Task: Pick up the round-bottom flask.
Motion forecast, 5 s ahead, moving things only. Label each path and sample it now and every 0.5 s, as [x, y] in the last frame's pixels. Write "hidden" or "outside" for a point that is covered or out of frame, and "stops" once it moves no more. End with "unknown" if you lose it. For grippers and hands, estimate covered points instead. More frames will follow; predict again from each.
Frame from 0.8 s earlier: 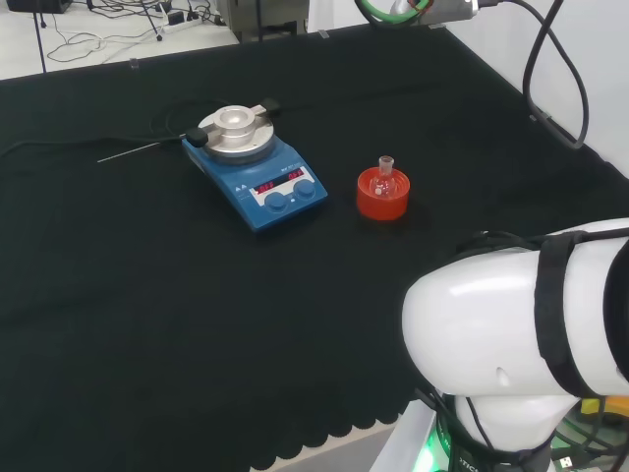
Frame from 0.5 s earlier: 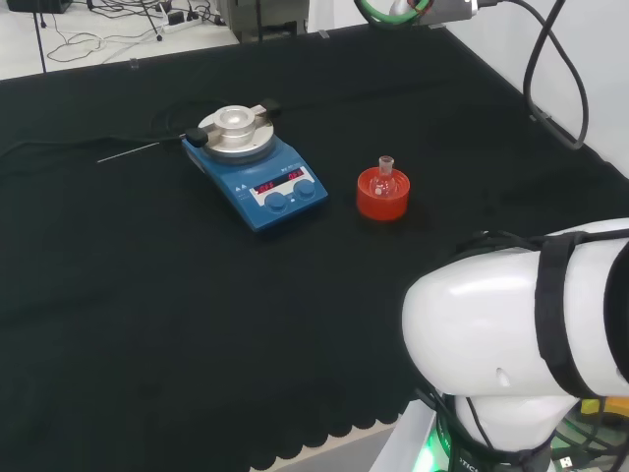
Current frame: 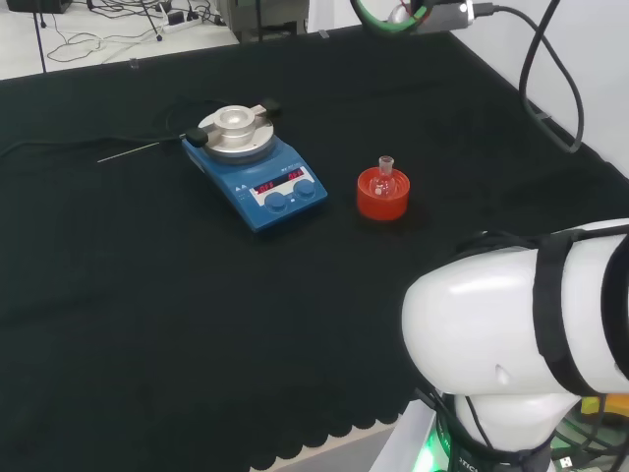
small glass round-bottom flask: [384, 180] [384, 180] [384, 180] [384, 180] [384, 180] [384, 180] [384, 180] [384, 180] [384, 180] [384, 175] [384, 163]
robot's hand: outside outside [363, 33] [373, 92] [381, 128] [389, 146] [397, 159] [391, 160] [385, 166] stops

